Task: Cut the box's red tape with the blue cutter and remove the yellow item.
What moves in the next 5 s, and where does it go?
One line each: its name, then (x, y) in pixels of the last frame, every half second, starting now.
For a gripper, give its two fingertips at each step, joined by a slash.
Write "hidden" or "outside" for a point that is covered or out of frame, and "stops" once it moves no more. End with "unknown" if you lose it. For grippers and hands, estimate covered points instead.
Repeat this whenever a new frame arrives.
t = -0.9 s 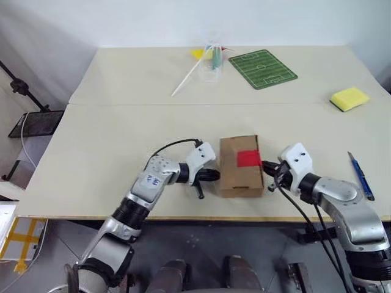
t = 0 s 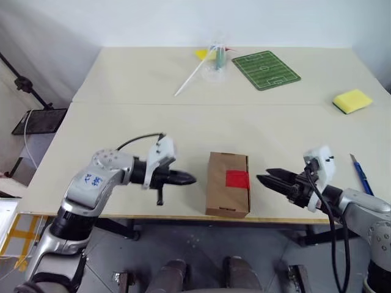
cardboard box with red tape: (228, 185) (229, 186) (233, 187) (236, 187) (237, 188) (237, 188) (235, 187) (234, 187) (260, 180) (274, 174) (279, 170)
left gripper: (196, 181)/(195, 179) (227, 170)/(226, 168) (227, 173)/(226, 171) (227, 174)/(227, 172) (228, 173)/(227, 172) (229, 173)/(228, 171) (227, 172)/(226, 170) (225, 173)/(225, 171) (250, 162)/(249, 160) (256, 158)/(255, 156) (241, 162)/(241, 160)
right gripper: (256, 176)/(266, 170) (241, 183)/(257, 175) (256, 187)/(272, 181) (259, 178)/(261, 177) (259, 186)/(261, 184) (255, 181)/(257, 179) (246, 185)/(247, 183) (244, 184)/(244, 183) (267, 176)/(268, 174) (279, 165)/(280, 163) (278, 156)/(279, 154)

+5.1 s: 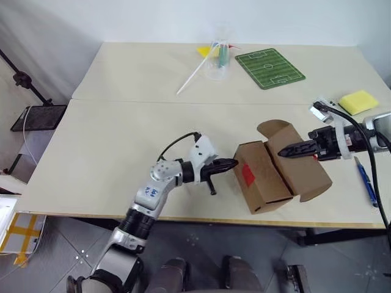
cardboard box with red tape: (280, 169) (279, 170) (283, 173) (277, 178) (271, 180) (271, 179) (275, 178) (274, 178) (276, 177) (281, 174) (286, 170)
yellow and white plush toy: hidden hidden (263, 176) (242, 188) (233, 185) (229, 185) (233, 186) (232, 185) (215, 176) (174, 158) (132, 140)
left gripper: (238, 163)/(238, 161) (258, 154)/(257, 152) (255, 161)/(254, 158) (221, 181)/(220, 179) (193, 178)/(191, 167) (161, 174)/(158, 149) (208, 177)/(209, 153) (237, 186)/(237, 173) (219, 175)/(218, 167) (178, 155)/(170, 148) (137, 135)/(123, 130)
right gripper: (277, 154)/(279, 153) (277, 156)/(279, 154) (290, 158)/(291, 157) (295, 167)/(296, 165) (308, 180)/(315, 164) (332, 197)/(347, 160) (332, 228)/(354, 189) (350, 241)/(383, 204) (336, 235)/(368, 200) (302, 211)/(327, 178) (268, 186)/(287, 155)

